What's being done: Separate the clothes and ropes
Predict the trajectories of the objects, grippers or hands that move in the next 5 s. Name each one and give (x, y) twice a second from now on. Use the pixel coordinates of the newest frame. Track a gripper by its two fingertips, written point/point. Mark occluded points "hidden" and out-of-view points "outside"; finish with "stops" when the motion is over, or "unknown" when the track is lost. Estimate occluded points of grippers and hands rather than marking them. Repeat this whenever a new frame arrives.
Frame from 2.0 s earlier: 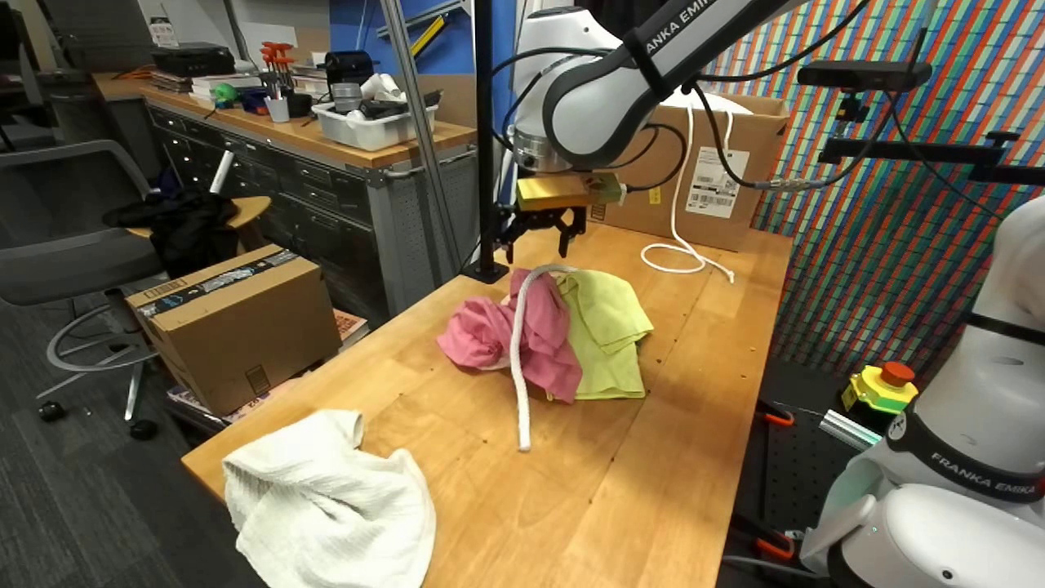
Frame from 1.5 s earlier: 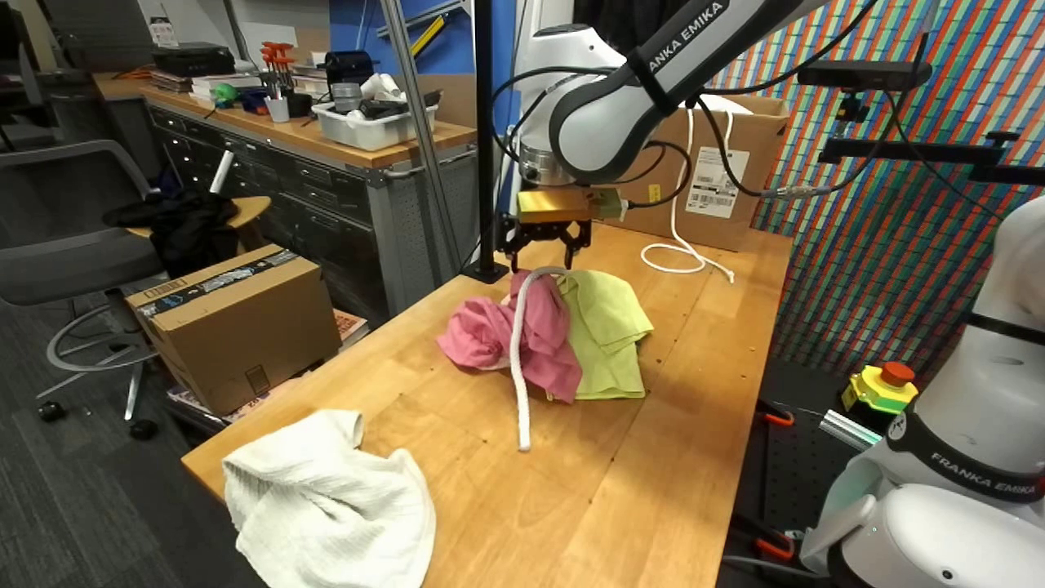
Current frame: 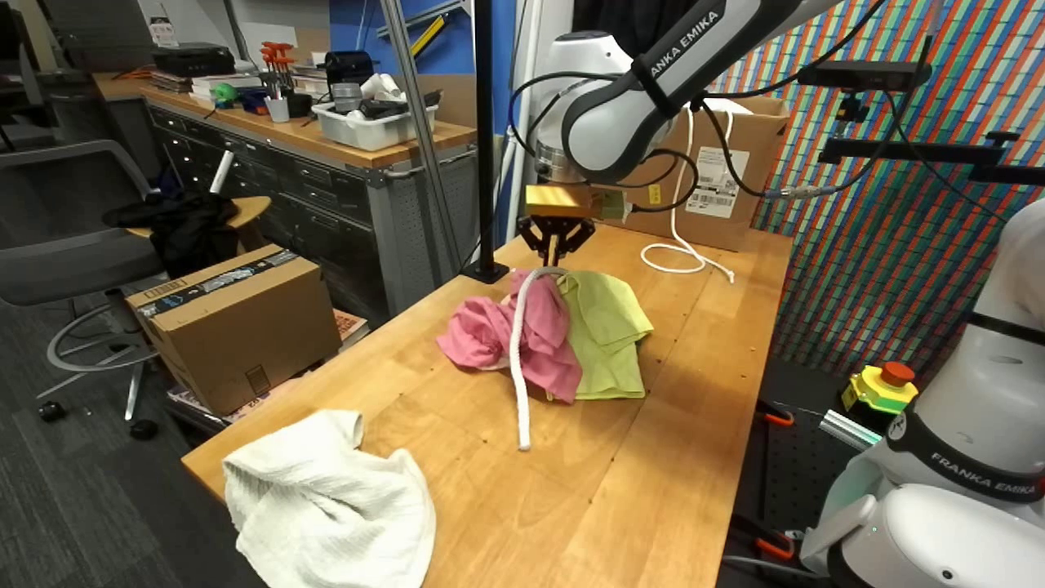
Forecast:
yellow cloth: (604, 332) (604, 332) (604, 332) (604, 332) (604, 332) (604, 332) (605, 332) (606, 333) (607, 333) (603, 323) (588, 257)
gripper: (555, 267)/(546, 266) (547, 245)/(546, 245) (569, 258)/(558, 259) (600, 261)/(559, 269) (604, 261)/(552, 271) (617, 277)/(565, 289) (611, 280)/(560, 290) (614, 280)/(568, 290) (599, 285)/(579, 289) (590, 282)/(587, 283) (588, 197)/(584, 197)

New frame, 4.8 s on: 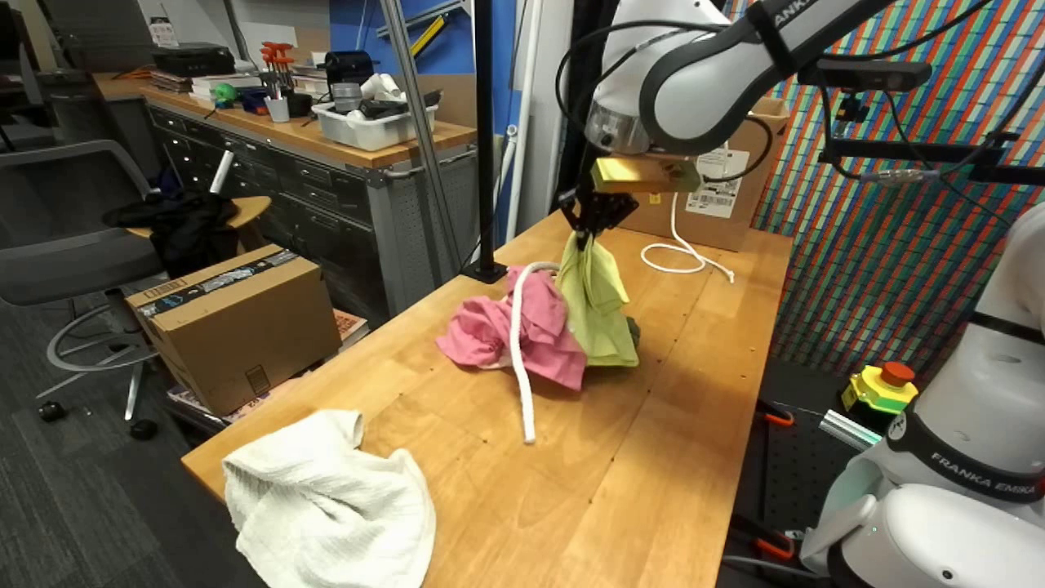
yellow cloth: (594, 305) (578, 184) (581, 142) (566, 133) (573, 137) (571, 149) (568, 154) (561, 207) (558, 233) stops
gripper: (586, 244)/(582, 244) (595, 131)/(592, 130) (593, 91)/(590, 90) (581, 85)/(577, 84) (586, 92)/(583, 91) (582, 111)/(579, 110) (578, 115)/(575, 114) (579, 122)/(570, 118) (589, 132)/(559, 119) (595, 151)/(550, 142) (621, 185)/(573, 187)

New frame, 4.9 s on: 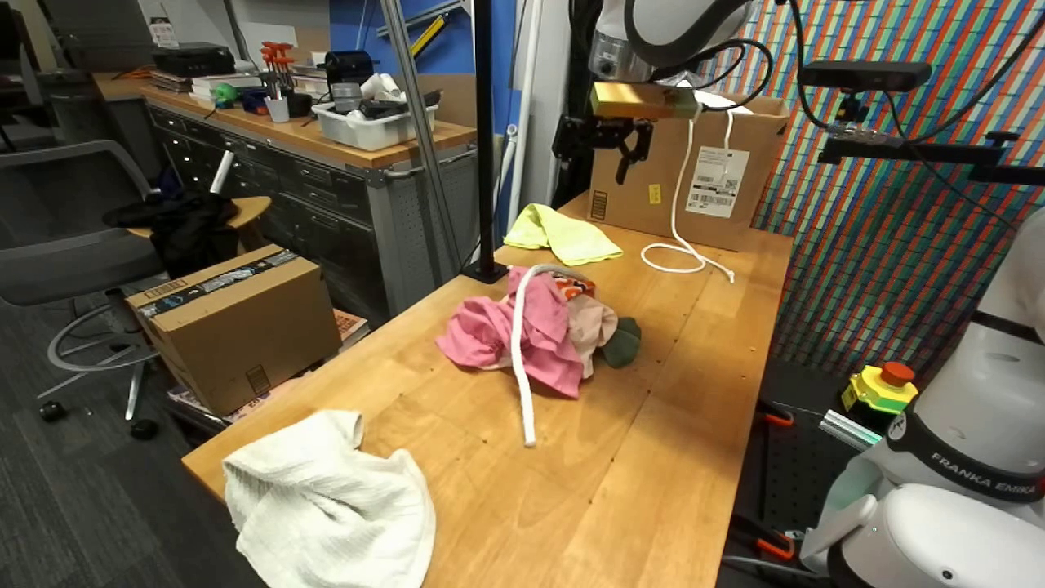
gripper: (618, 179)/(569, 179) (630, 220)/(587, 235) (617, 248)/(587, 275) (604, 253)/(583, 287) (577, 249)/(560, 286) (568, 239)/(553, 276) (572, 241)/(556, 277) (568, 244)/(552, 279) (565, 250)/(554, 272) (562, 260)/(560, 264) (555, 264)/(553, 267)

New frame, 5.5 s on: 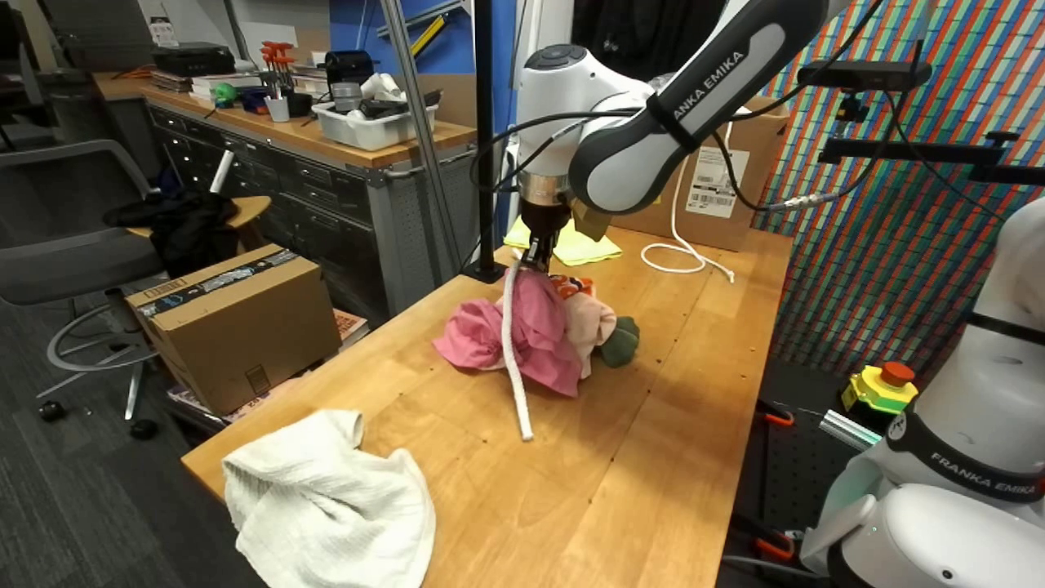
thick white rope: (514, 322) (502, 316) (490, 318) (469, 323) (441, 332) (453, 348) (508, 417) (593, 486) (657, 539) (621, 552) (581, 556)
pink cloth: (514, 333) (514, 335) (516, 337) (508, 356) (491, 404) stops
gripper: (543, 272)/(541, 275) (522, 253)/(520, 256) (511, 257)/(509, 260) (483, 258)/(480, 261) (469, 253)/(466, 256) (486, 260)/(484, 263) (539, 316)/(540, 319) (613, 390)/(617, 395) (689, 458)/(696, 463) (663, 486)/(668, 491) (629, 503)/(630, 508)

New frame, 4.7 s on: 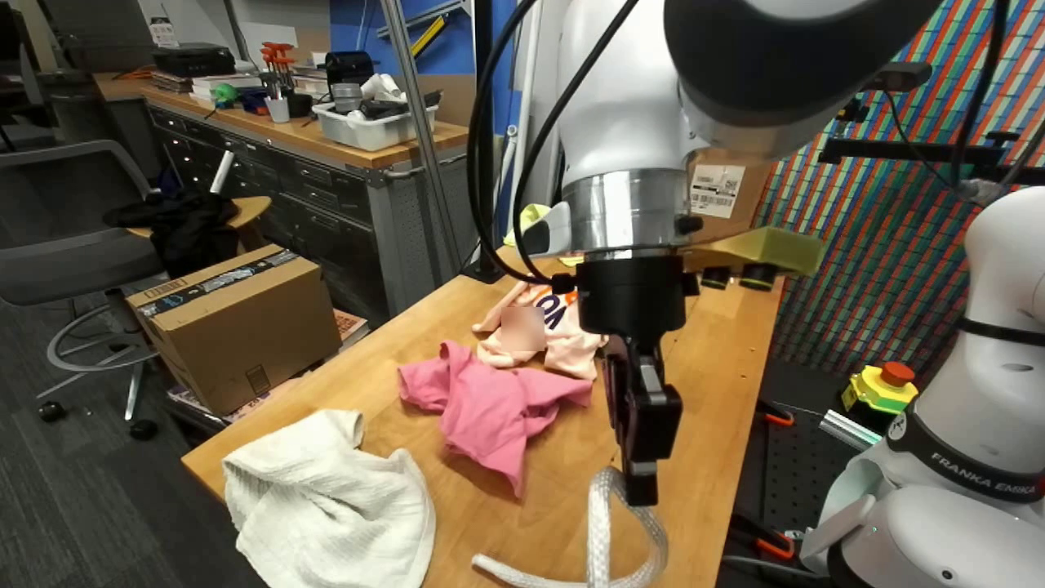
thick white rope: (598, 552) (578, 557) (580, 556) (592, 558) (611, 556) (623, 555) stops
gripper: (640, 491)/(643, 497) (631, 505)/(632, 511) (636, 498)/(636, 503) (629, 497)/(628, 502) (640, 496)/(640, 502) (643, 485)/(643, 498) (643, 456)/(644, 501) (607, 378)/(604, 430) (565, 304)/(546, 345) (564, 253)/(534, 288) (574, 260)/(540, 292)

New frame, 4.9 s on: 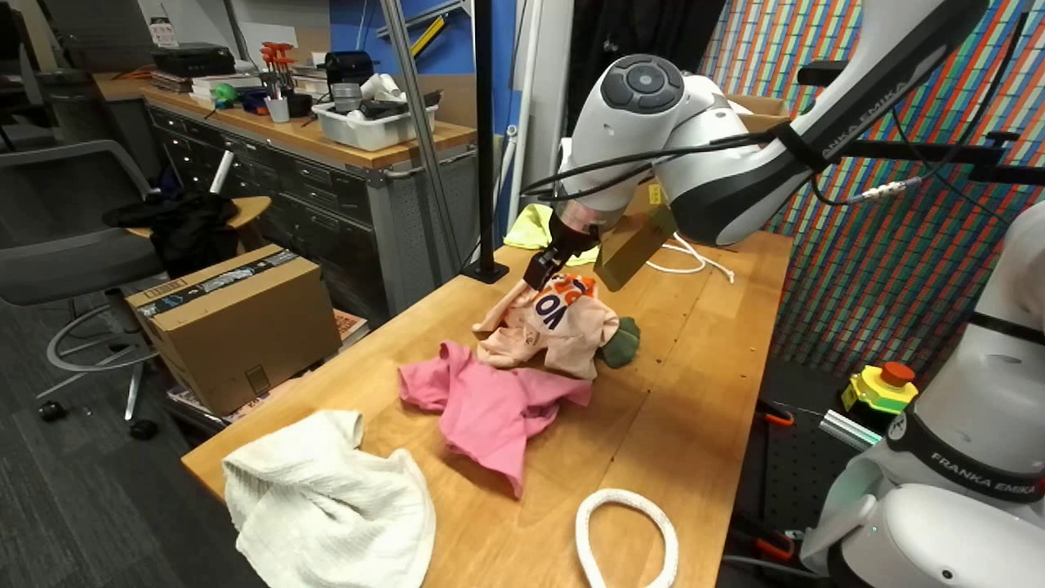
peach printed cloth: (547, 325) (547, 324) (547, 324) (541, 317) (530, 305) (521, 271) (524, 221) (548, 182) (599, 167) (662, 171) (723, 188)
gripper: (572, 253)/(538, 286) (581, 280)/(545, 310) (584, 287)/(547, 312) (570, 296)/(553, 305) (551, 283)/(545, 286) (537, 226)/(531, 227) (545, 168)/(539, 168) (573, 128)/(566, 127) (626, 109)/(619, 107) (687, 105)/(680, 104) (742, 119)/(736, 119)

